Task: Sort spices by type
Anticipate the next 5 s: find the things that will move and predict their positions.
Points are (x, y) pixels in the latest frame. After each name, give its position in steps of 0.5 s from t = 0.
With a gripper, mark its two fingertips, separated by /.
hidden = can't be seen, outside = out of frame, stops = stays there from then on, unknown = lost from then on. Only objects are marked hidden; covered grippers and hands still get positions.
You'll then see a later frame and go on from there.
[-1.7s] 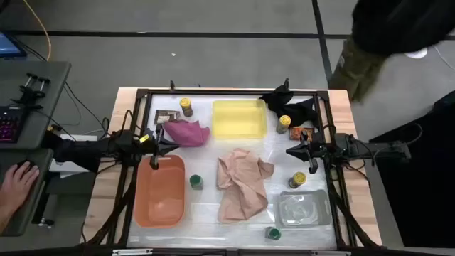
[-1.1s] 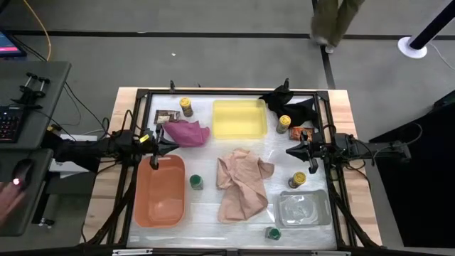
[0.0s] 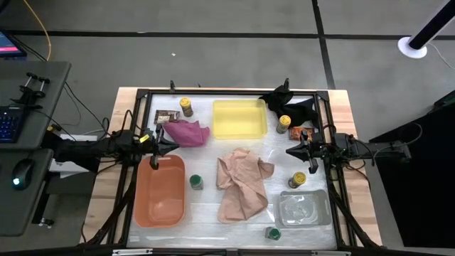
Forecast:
yellow-capped spice jar: (283, 124) (283, 124) (283, 124) (283, 124) (283, 124) (283, 124) (283, 124) (285, 127) (284, 120) (274, 96) (257, 109)
robot's right gripper: (286, 151)/(286, 151) (286, 151)/(286, 151) (286, 151)/(286, 151) (296, 116)/(296, 116) (279, 118)/(285, 115) (277, 117)/(291, 112) (278, 120)/(292, 115) (280, 126)/(294, 121) (283, 124)/(291, 121) (261, 95)/(269, 91) (251, 110)/(256, 103)

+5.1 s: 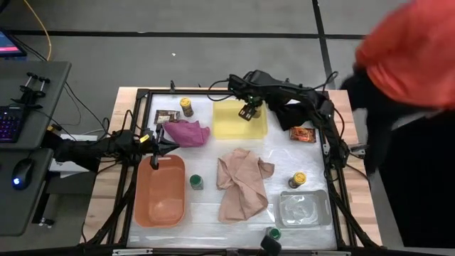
yellow-capped spice jar: (297, 180) (297, 180) (297, 180) (297, 180) (297, 180) (297, 180) (297, 180) (297, 180) (297, 181) (286, 166) (260, 127)
robot's right gripper: (252, 111)/(257, 104) (252, 106)/(258, 100) (250, 108)/(259, 100) (248, 99)/(255, 89) (279, 123)/(289, 114) (297, 161)/(310, 159) (292, 177)/(307, 174) (291, 179)/(305, 175) (290, 181)/(304, 176) (293, 164)/(303, 160) (244, 109)/(252, 104)

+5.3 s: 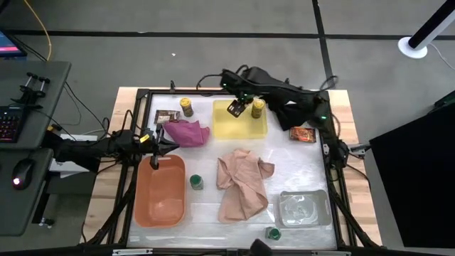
robot's left gripper: (179, 146)/(179, 146) (179, 146)/(179, 146) (179, 146)/(179, 146) (179, 146)/(179, 146) (179, 146)/(179, 146) (178, 143)/(178, 143) (174, 127)/(174, 127) (177, 92)/(184, 99) (177, 94)/(186, 102) (178, 97)/(187, 105) (182, 101)/(189, 109)
robot's right gripper: (240, 106)/(246, 98) (243, 110)/(248, 103) (243, 112)/(249, 105) (238, 110)/(248, 100) (234, 98)/(243, 87) (243, 114)/(250, 103) (268, 141)/(278, 135) stops

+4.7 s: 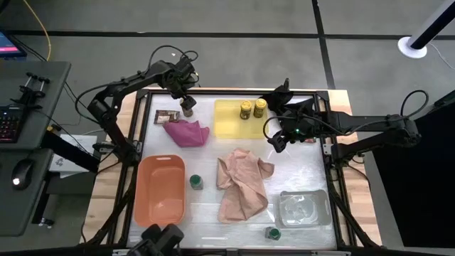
yellow-capped spice jar: (186, 107) (186, 107) (186, 107) (212, 93) (227, 108) (229, 112) stops
robot's left gripper: (181, 98)/(189, 106) (182, 103)/(189, 111) (182, 105)/(187, 110) (205, 81)/(208, 88) (224, 107)/(225, 115) (226, 104)/(228, 114) (229, 103)/(231, 113) (229, 103)/(232, 114) (232, 96)/(235, 108) (233, 97)/(237, 106) (242, 92)/(245, 103)
robot's right gripper: (267, 141)/(276, 134) (267, 140)/(276, 134) (267, 140)/(276, 133) (268, 138)/(277, 131) (267, 138)/(277, 132) (267, 137)/(276, 131) (266, 137)/(276, 131) (266, 137)/(276, 131) (267, 137)/(276, 131) (279, 136)/(291, 132) (291, 136)/(304, 133)

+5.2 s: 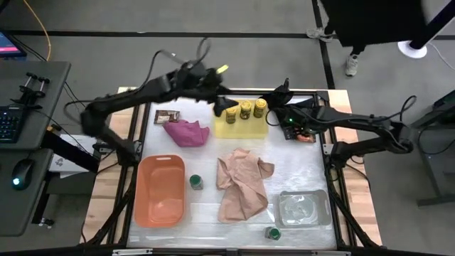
orange spice packet: (302, 134) (303, 137) (302, 138) (302, 138) (302, 138) (296, 129) (267, 101) (251, 96) (235, 91) (232, 91) (211, 115)
robot's left gripper: (233, 92)/(238, 102) (203, 103)/(209, 111) (202, 107)/(207, 116) (202, 110)/(207, 120) (202, 110)/(207, 120) (202, 112)/(207, 122) (226, 109)/(230, 121) (234, 95)/(242, 111) (227, 84)/(238, 98) (227, 84)/(236, 95) (226, 88)/(226, 89)
robot's right gripper: (292, 134)/(304, 132) (290, 134)/(302, 131) (286, 130)/(296, 130) (288, 128)/(298, 130) (288, 132)/(297, 134) (293, 133)/(294, 133) (263, 95)/(263, 95) (255, 95)/(254, 95) (235, 90)/(234, 89) (234, 90)/(234, 90) (244, 81)/(242, 81)

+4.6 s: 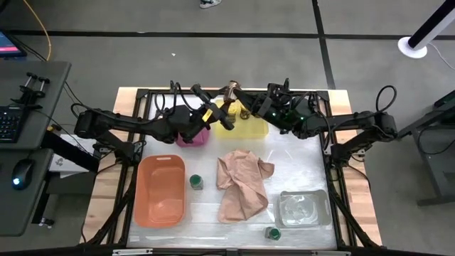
orange spice packet: (232, 91) (206, 121) (181, 150) (172, 169) (175, 180) (166, 183) (170, 179) (176, 182) stops
robot's left gripper: (229, 85)/(235, 92) (224, 89)/(224, 89) (183, 132)/(183, 132) (151, 182)/(151, 182) (170, 196)/(170, 196) (169, 193)/(169, 193) (172, 185)/(172, 186) (169, 183)/(173, 184) (165, 175)/(171, 176) (165, 118)/(172, 121) (168, 103)/(177, 105)
robot's right gripper: (234, 91)/(234, 91) (249, 76)/(247, 76) (259, 72)/(260, 69) (254, 76)/(255, 73) (250, 84)/(252, 81) (250, 84)/(252, 81) (250, 84)/(252, 81) (250, 84)/(252, 81) (250, 84)/(252, 81) (250, 84)/(252, 81) (249, 88)/(251, 86)

